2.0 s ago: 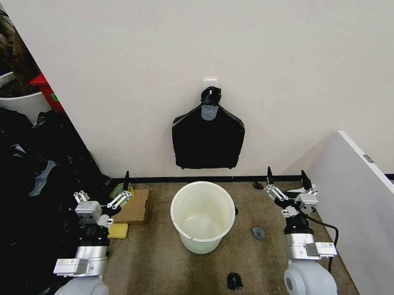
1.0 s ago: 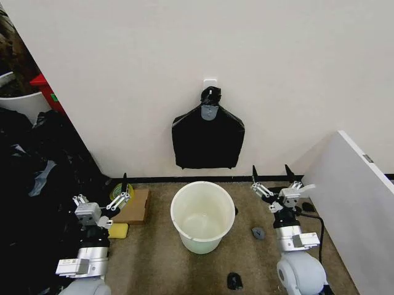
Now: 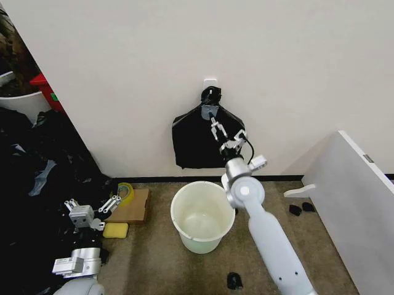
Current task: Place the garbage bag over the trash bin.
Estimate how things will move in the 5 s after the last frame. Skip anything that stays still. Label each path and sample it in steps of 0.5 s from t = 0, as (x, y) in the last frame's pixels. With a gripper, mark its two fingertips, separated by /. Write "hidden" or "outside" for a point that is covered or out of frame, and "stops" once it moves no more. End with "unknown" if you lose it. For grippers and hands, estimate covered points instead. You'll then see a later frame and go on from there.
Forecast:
black garbage bag: (208, 135) (208, 135) (208, 135) (208, 135) (206, 137) (203, 154) (198, 190) (192, 204) (179, 222) (176, 227) (174, 229)
robot's left gripper: (82, 182)/(115, 180) (81, 183)/(114, 181) (81, 183)/(113, 181) (81, 184)/(114, 181) (78, 183)/(111, 181) (75, 182)/(110, 179) (72, 181)/(109, 179) (72, 180)/(108, 179) (95, 147)/(124, 167) (146, 179)/(151, 215) (150, 200)/(143, 236)
robot's right gripper: (218, 126)/(211, 113) (213, 120)/(206, 108) (213, 109)/(210, 104) (213, 111)/(213, 111) (201, 147)/(201, 147) (195, 189)/(194, 189) (193, 192)/(193, 192) (185, 197)/(184, 197) (157, 257)/(157, 257) (148, 263)/(148, 263) (138, 267)/(138, 267)

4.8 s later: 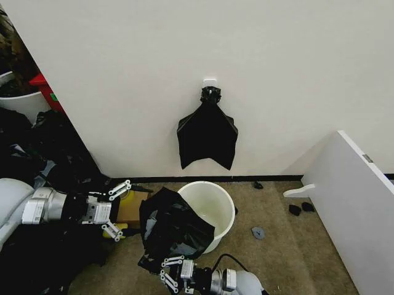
black garbage bag: (174, 229) (174, 229) (174, 228) (175, 226) (176, 209) (174, 187) (169, 165) (168, 161) stops
robot's left gripper: (149, 195)/(143, 231) (157, 209)/(149, 243) (165, 221)/(159, 244) (165, 222)/(165, 227) (163, 191)/(163, 191) (160, 168)/(160, 168) (149, 154)/(149, 154) (140, 145)/(141, 145) (151, 149)/(151, 149) stops
robot's right gripper: (140, 267)/(140, 267) (137, 268)/(137, 268) (136, 268)/(136, 268) (134, 270)/(134, 270) (141, 251)/(137, 262) (174, 202)/(157, 212) (172, 201)/(153, 207) (203, 176)/(186, 193) (179, 182)/(167, 183) (173, 176)/(161, 177) (166, 173)/(160, 174)

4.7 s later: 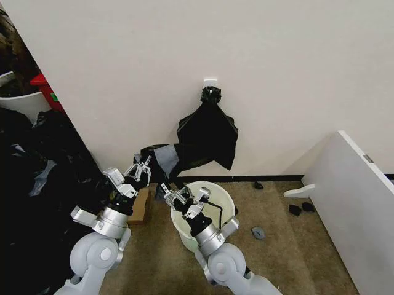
black garbage bag: (172, 161) (169, 162) (166, 164) (164, 167) (163, 172) (162, 177) (160, 179) (155, 177) (151, 174) stops
robot's left gripper: (153, 149)/(153, 149) (154, 149)/(154, 149) (146, 145)/(146, 145) (126, 136)/(126, 136) (120, 132)/(120, 132) (130, 137)/(130, 137) (129, 137)/(130, 137) (126, 136)/(126, 136) (129, 140)/(130, 140) (130, 135)/(130, 135) (132, 136)/(132, 136)
robot's right gripper: (170, 175)/(159, 176) (166, 174)/(162, 174) (173, 188)/(173, 188) (183, 211)/(183, 211) (194, 232)/(194, 232) (189, 225)/(189, 227) (197, 195)/(188, 210) (214, 180)/(196, 202) (199, 179)/(175, 194) (189, 173)/(162, 188) (177, 179)/(157, 191)

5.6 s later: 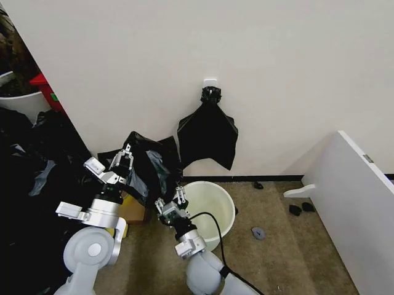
black garbage bag: (149, 170) (149, 168) (150, 167) (151, 166) (153, 168) (163, 168) (193, 167) (209, 167) (207, 167) (206, 167) (199, 172)
robot's left gripper: (132, 135)/(132, 135) (131, 135)/(131, 135) (131, 134)/(131, 134) (130, 132)/(130, 132) (126, 136)/(126, 136) (127, 136)/(132, 134) (124, 146)/(138, 141) (142, 178)/(157, 170) (154, 184)/(168, 178) (165, 186)/(171, 183) (161, 177)/(161, 177)
robot's right gripper: (168, 177)/(157, 183) (172, 179)/(159, 185) (173, 177)/(160, 183) (173, 178)/(173, 178) (162, 177)/(162, 177) (186, 154)/(186, 154) (197, 144)/(197, 144) (189, 144)/(189, 144) (179, 151)/(179, 151) (181, 148)/(180, 148) (195, 149)/(195, 149)

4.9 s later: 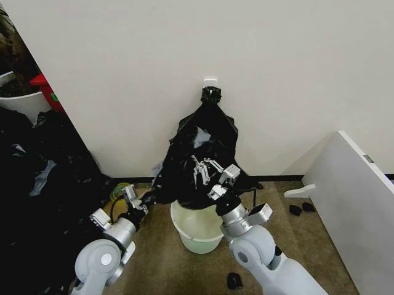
black garbage bag: (200, 169) (193, 182) (198, 187) (198, 187) (201, 189) (204, 199) (205, 209) (204, 211) (201, 221) stops
robot's left gripper: (163, 180)/(163, 180) (165, 171)/(165, 171) (176, 184)/(176, 184) (171, 168)/(171, 168) (176, 182)/(176, 182) (187, 198)/(187, 198) (175, 196)/(175, 196) (170, 209)/(171, 209) (165, 223)/(165, 223) (167, 220)/(167, 220) (165, 218)/(165, 218)
robot's right gripper: (190, 146)/(190, 146) (203, 166)/(203, 166) (216, 173)/(216, 173) (204, 171)/(204, 171) (214, 187)/(214, 187) (215, 198)/(215, 198) (227, 206)/(227, 206) (237, 222)/(237, 222) (235, 239)/(235, 239) (238, 236)/(238, 236) (239, 231)/(238, 231)

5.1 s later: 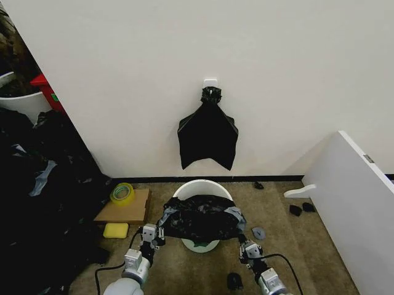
black garbage bag: (203, 219) (202, 221) (201, 222) (200, 223) (199, 223) (198, 223) (196, 223) (200, 215) (209, 215) (210, 211) (210, 211)
white trash bin: (202, 214) (202, 215) (202, 215) (202, 216) (202, 216) (202, 216) (201, 215) (211, 213) (222, 219) stops
robot's left gripper: (163, 218)/(163, 218) (142, 217)/(152, 219) (135, 217)/(158, 223) (137, 196)/(163, 201) (126, 196)/(153, 197) (121, 201)/(149, 201) (121, 196)/(147, 193) (123, 198)/(149, 194) (123, 204)/(149, 200) (123, 207)/(149, 203) (123, 208)/(149, 205)
robot's right gripper: (238, 232)/(238, 232) (236, 237)/(230, 241) (254, 248)/(242, 270) (258, 184)/(237, 198) (227, 172)/(213, 184) (214, 180)/(204, 189) (216, 194)/(213, 195) (234, 210)/(233, 209) (251, 229)/(250, 229) (260, 200)/(244, 196) (231, 205)/(207, 208)

